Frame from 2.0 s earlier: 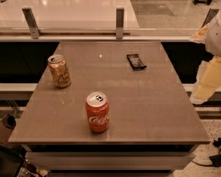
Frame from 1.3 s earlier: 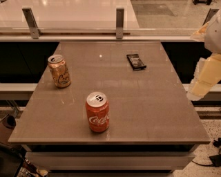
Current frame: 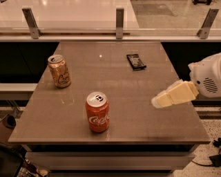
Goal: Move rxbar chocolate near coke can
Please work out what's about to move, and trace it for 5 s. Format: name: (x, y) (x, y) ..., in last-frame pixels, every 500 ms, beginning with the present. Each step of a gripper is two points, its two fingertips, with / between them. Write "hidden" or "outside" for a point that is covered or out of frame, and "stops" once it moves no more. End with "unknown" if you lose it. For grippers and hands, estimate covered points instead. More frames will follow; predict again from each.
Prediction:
white robot gripper with yellow fingers: (154, 103)/(189, 66) (151, 101)/(188, 65) (142, 94)/(179, 65) (134, 87)/(169, 65) (131, 82)/(166, 65) (128, 77)/(162, 63) (124, 73)/(157, 60) (123, 71)/(154, 58) (123, 71)/(154, 58) (126, 71)/(157, 59) (127, 69)/(156, 58)

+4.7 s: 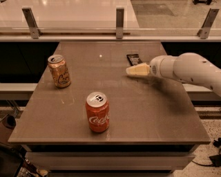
white robot gripper with yellow fingers: (127, 71)/(157, 59) (127, 68)/(156, 57) (126, 66)/(154, 55) (125, 66)/(152, 55) (124, 66)/(150, 56) (124, 65)/(148, 56) (125, 65)/(145, 57) (128, 63)/(140, 59) (130, 62)/(136, 59) stops

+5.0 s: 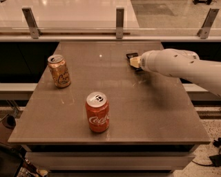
black rxbar chocolate bar: (136, 62) (141, 60) (149, 58) (152, 59) (152, 63) (160, 67) (167, 71) (168, 75) (161, 80) (159, 89) (161, 99)
white robot gripper with yellow fingers: (131, 61)/(137, 58) (136, 60)/(142, 57) (144, 58)/(150, 55) (147, 59)/(152, 56) (147, 63)/(153, 59) (155, 68)/(160, 64) (161, 72)/(166, 68) (162, 77)/(168, 73) (154, 82)/(162, 78) (153, 91)/(160, 87) (155, 101)/(162, 96)

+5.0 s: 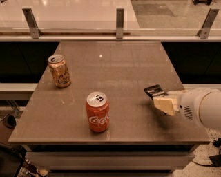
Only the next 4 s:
black rxbar chocolate bar: (161, 99) (160, 104) (156, 105) (144, 106) (134, 110) (127, 115) (126, 115) (128, 116) (128, 122)
white robot gripper with yellow fingers: (155, 101)/(162, 96) (155, 106)/(162, 101) (151, 108)/(158, 103) (139, 110)/(146, 104) (129, 114)/(137, 108) (122, 118)/(130, 112) (121, 118)/(129, 113) (119, 120)/(135, 109) (112, 125)/(147, 102)

